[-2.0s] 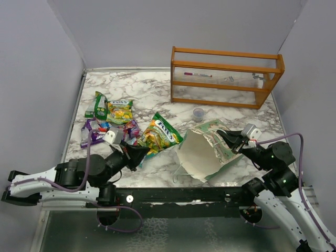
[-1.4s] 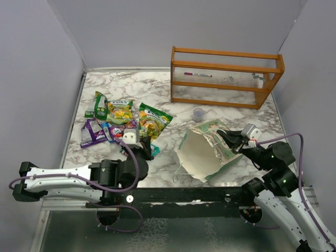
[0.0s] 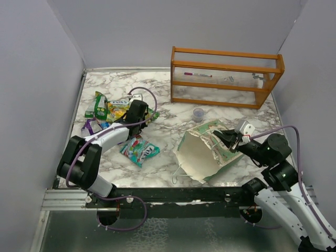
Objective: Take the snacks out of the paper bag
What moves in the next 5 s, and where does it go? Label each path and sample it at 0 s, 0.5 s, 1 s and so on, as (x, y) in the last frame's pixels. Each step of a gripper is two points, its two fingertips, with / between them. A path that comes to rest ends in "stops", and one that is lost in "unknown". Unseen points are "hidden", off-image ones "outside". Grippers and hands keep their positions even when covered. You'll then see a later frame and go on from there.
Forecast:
green printed paper bag: (207, 151) (207, 151) (205, 152) (212, 151) (217, 150) (218, 149) (219, 149) (220, 149) (222, 147) (227, 142) (225, 141)
robot's left gripper: (140, 121)/(141, 121) (135, 119)/(145, 118) (153, 137)/(164, 137) (165, 152)/(174, 155) (179, 175)/(187, 185) (206, 172)/(212, 182) (213, 163)/(216, 168) (216, 153)/(221, 160) (218, 140)/(225, 149) (228, 140)/(231, 145) (233, 137)/(234, 137)
robot's right gripper: (214, 131)/(214, 130) (215, 133)/(215, 132) (210, 142)/(210, 141) (218, 151)/(218, 150) (217, 143)/(217, 143) (218, 143)/(218, 143) (217, 145)/(218, 144) (216, 145)/(217, 144) (215, 144)/(215, 144) stops

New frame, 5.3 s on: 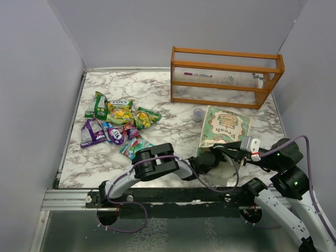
green printed paper bag: (224, 140) (216, 149) (216, 147) (214, 148) (217, 144) (217, 135) (213, 130) (207, 139) (212, 143) (214, 142) (219, 140)
red snack packet: hidden hidden hidden hidden hidden hidden hidden hidden (216, 153) (211, 154) (201, 156)
robot's left gripper: (227, 140)/(227, 140) (221, 161)/(221, 161) (215, 151)/(220, 155) (205, 153)/(211, 157) (209, 141)/(222, 149) (208, 132)/(224, 140) (205, 129)/(210, 131) (208, 144)/(208, 144) (213, 161)/(214, 161) (213, 176)/(213, 176) (196, 171)/(196, 171)
robot's right gripper: (213, 145)/(213, 145) (214, 140)/(214, 140) (211, 142)/(212, 141) (214, 140)/(214, 140) (212, 141)/(212, 141) (210, 142)/(211, 142) (211, 144)/(212, 144) (215, 141)/(215, 140) (219, 133)/(219, 133) (223, 129)/(223, 128) (232, 124)/(232, 124)

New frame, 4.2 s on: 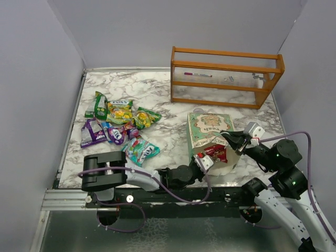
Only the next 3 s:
green printed paper bag: (212, 143) (216, 141) (229, 151) (232, 153) (224, 140) stops
red snack packet: (216, 153) (206, 155) (189, 143) (172, 127) (165, 127) (159, 131) hidden
robot's left gripper: (212, 162)/(212, 162) (211, 185)/(211, 185) (182, 152)/(183, 152) (167, 134)/(167, 134) (166, 139)/(166, 139) (159, 139)/(159, 139) (151, 134)/(164, 135)
robot's right gripper: (221, 131)/(221, 131) (224, 127)/(224, 126) (244, 124)/(244, 123) (248, 113)/(249, 112) (248, 107)/(248, 107) (245, 109)/(246, 109) (234, 115)/(247, 110)

